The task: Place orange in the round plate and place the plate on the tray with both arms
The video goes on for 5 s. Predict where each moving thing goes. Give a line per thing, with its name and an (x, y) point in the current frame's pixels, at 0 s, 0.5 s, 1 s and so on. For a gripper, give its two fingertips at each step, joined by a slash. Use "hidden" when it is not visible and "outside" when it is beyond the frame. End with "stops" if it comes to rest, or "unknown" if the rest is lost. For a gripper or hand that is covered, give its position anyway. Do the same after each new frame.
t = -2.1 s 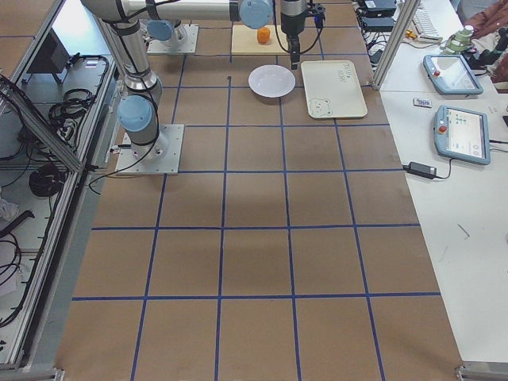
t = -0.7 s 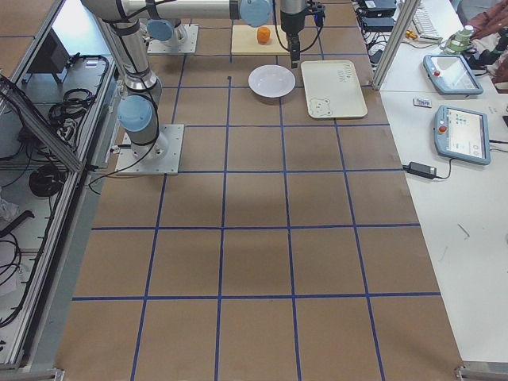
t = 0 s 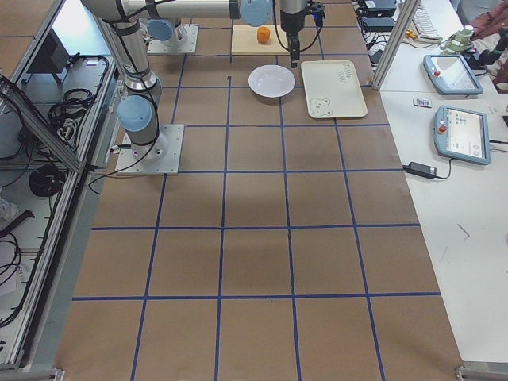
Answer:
orange: (264, 35) (264, 35) (264, 35) (264, 35) (264, 35) (264, 35) (264, 35) (264, 35) (269, 47) (275, 60) (275, 71)
left gripper: outside outside outside outside (264, 27)/(264, 20) (264, 32)/(264, 25) (265, 37)/(264, 30) (269, 37)/(264, 31) (274, 49)/(270, 43) (280, 63)/(276, 56) (282, 59)/(278, 52)

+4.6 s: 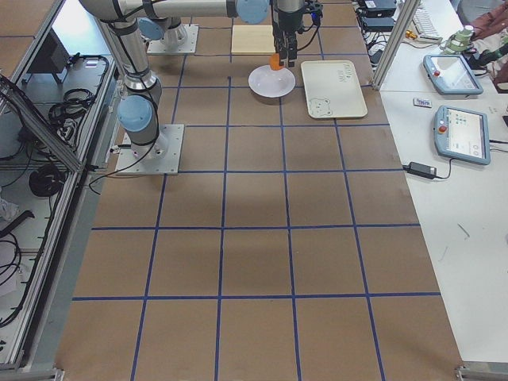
orange: (276, 62) (275, 73) (275, 80) (275, 80) hidden hidden hidden hidden hidden hidden (319, 56)
round white plate: (271, 81) (271, 81) (271, 81) (271, 81) (271, 81) (271, 81) (271, 81) (273, 81) (275, 80) (292, 73) (310, 65)
left gripper: (281, 65)/(277, 58) (282, 58)/(278, 51) (283, 52)/(279, 45) outside outside outside outside outside outside outside outside
right gripper: (291, 67)/(291, 60) (288, 71)/(288, 64) (286, 77)/(286, 71) (288, 90)/(288, 84) (286, 98)/(286, 91) (281, 103)/(281, 96) (276, 107)/(276, 100) (273, 105)/(273, 99) (271, 99)/(271, 95) (287, 93)/(287, 89) (303, 87)/(303, 83)

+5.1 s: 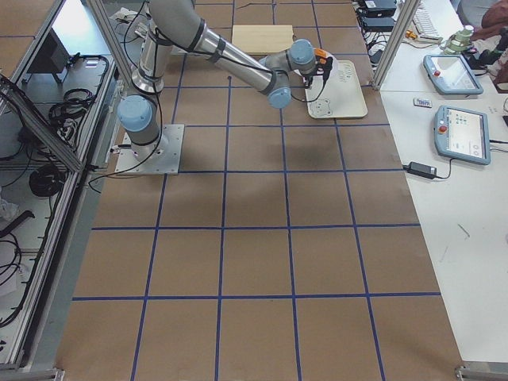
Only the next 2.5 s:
orange: (319, 56) hidden hidden hidden hidden (337, 77)
round white plate: (315, 63) (322, 70) (329, 77) (335, 83) stops
right gripper: (307, 86)/(307, 82) (314, 94)/(314, 89) (321, 102)/(322, 96) (324, 106)/(325, 100) (306, 87)/(306, 81) (287, 69)/(288, 62)

